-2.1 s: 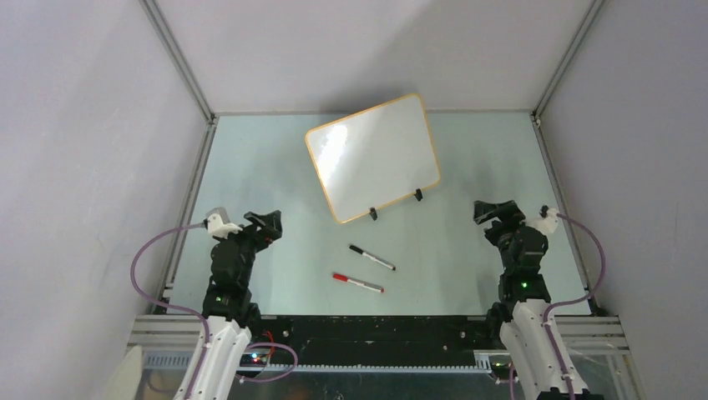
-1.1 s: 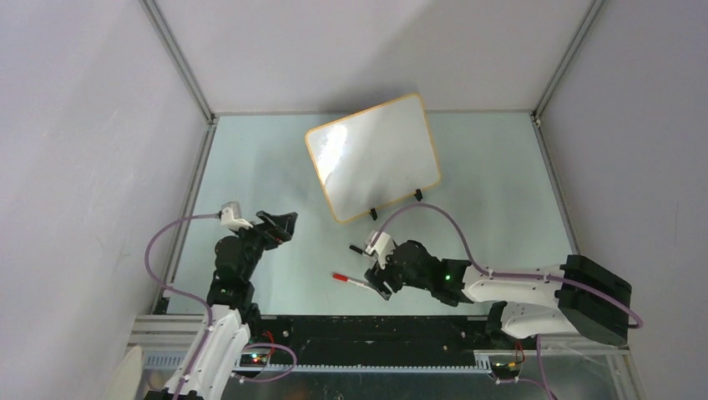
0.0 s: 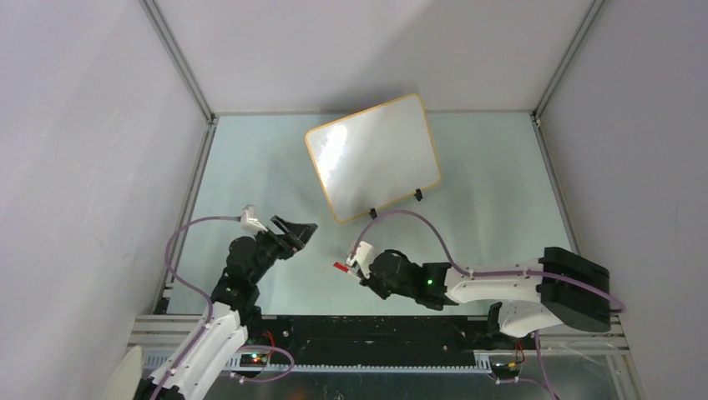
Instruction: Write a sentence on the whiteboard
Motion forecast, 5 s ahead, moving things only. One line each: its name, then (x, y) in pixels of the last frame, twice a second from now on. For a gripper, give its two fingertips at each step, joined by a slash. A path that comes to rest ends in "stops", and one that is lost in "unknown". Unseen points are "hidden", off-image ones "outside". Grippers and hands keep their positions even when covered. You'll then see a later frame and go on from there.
white marker with red tip: (361, 276) (362, 270) (362, 270) (362, 270) (362, 270) (362, 267) (358, 253) (359, 249) stops
red marker cap: (341, 266) (343, 257) (343, 257) (344, 257) (344, 257) (343, 255) (335, 244) (336, 240) stops
robot's left gripper: (301, 234)/(315, 225) (327, 249)/(332, 240) (337, 256)/(342, 250) (342, 255)/(345, 251) (345, 255)/(347, 253) (345, 251)/(345, 251) (336, 239)/(336, 239) (339, 236)/(339, 236) stops
robot's right gripper: (366, 279)/(366, 279) (368, 273)/(368, 273) (368, 272)/(368, 272) (368, 271)/(368, 271) (368, 272)/(368, 272) (362, 283)/(376, 260) (374, 266)/(393, 245) (367, 260)/(382, 244) (359, 253)/(369, 244) (356, 248)/(361, 243) (356, 248)/(360, 244)

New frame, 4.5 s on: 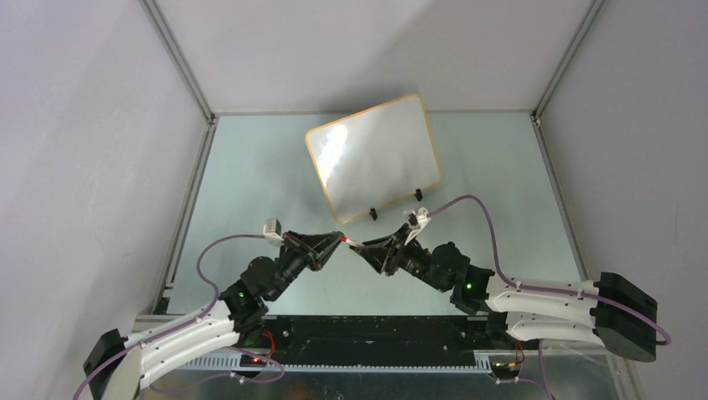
white marker with red tip: (362, 248) (362, 248) (366, 250) (387, 256) (401, 252) (410, 253) (419, 253) (423, 252) (428, 247) (428, 251) (430, 238)
red marker cap: (338, 238) (339, 238) (333, 236) (301, 230) (296, 245) (303, 242) (309, 240) stops
robot's left gripper: (342, 234)/(342, 234) (343, 235)/(343, 235) (336, 234)/(336, 234) (303, 228)/(303, 228) (293, 244)/(293, 244) (300, 238)/(300, 238) (306, 240)/(307, 239) (303, 239)/(315, 236) (301, 232)/(313, 228) (294, 233)/(311, 227) (288, 232)/(314, 224)
robot's right gripper: (356, 248)/(361, 244) (356, 247)/(360, 245) (360, 249)/(361, 247) (391, 255)/(393, 254) (401, 252)/(402, 252) (412, 251)/(414, 251) (416, 253)/(418, 253) (420, 253)/(422, 252) (423, 247)/(425, 247) (422, 251)/(424, 252) (428, 238)/(430, 238)

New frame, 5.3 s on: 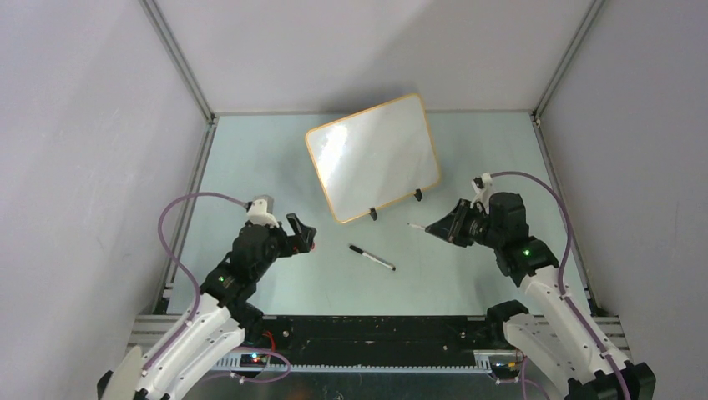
white marker with red tip: (427, 229) (429, 210) (425, 207) (425, 201) (412, 193) stops
robot's left gripper: (286, 232)/(313, 228) (273, 208)/(300, 202) (262, 176)/(286, 166) (277, 178)/(300, 172) (277, 177)/(300, 171) (280, 171)/(302, 168) (291, 170)/(312, 171) (301, 162)/(314, 163) (295, 130)/(306, 133) (304, 134)/(309, 136) (310, 138)/(312, 139)
robot's right gripper: (427, 229)/(429, 229) (428, 208)/(429, 208) (422, 205)/(424, 205) (425, 198)/(427, 199) (404, 189)/(406, 189) stops

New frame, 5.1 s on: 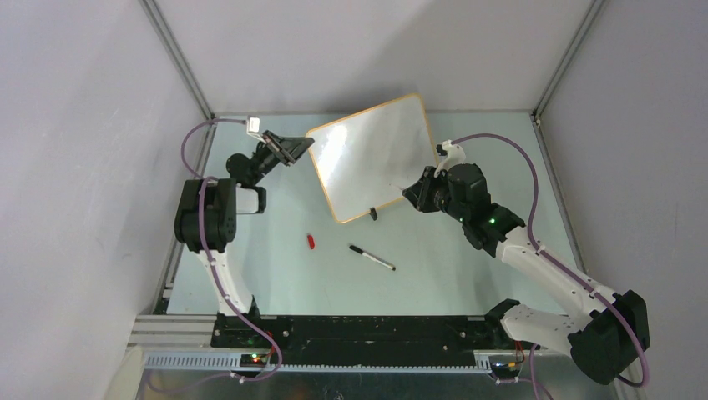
white marker with red tip: (412, 194) (412, 194) (412, 194) (412, 194) (405, 189) (379, 162) (370, 149) (351, 139) (342, 146) (337, 144) (337, 143)
robot's right gripper: (405, 191)/(407, 191) (405, 191)/(407, 191) (405, 192)/(407, 191) (405, 192)/(407, 191) (401, 188)/(403, 188) (374, 157)/(376, 157) (367, 148)/(369, 148) (347, 134)/(349, 133) (336, 146)/(339, 145) stops

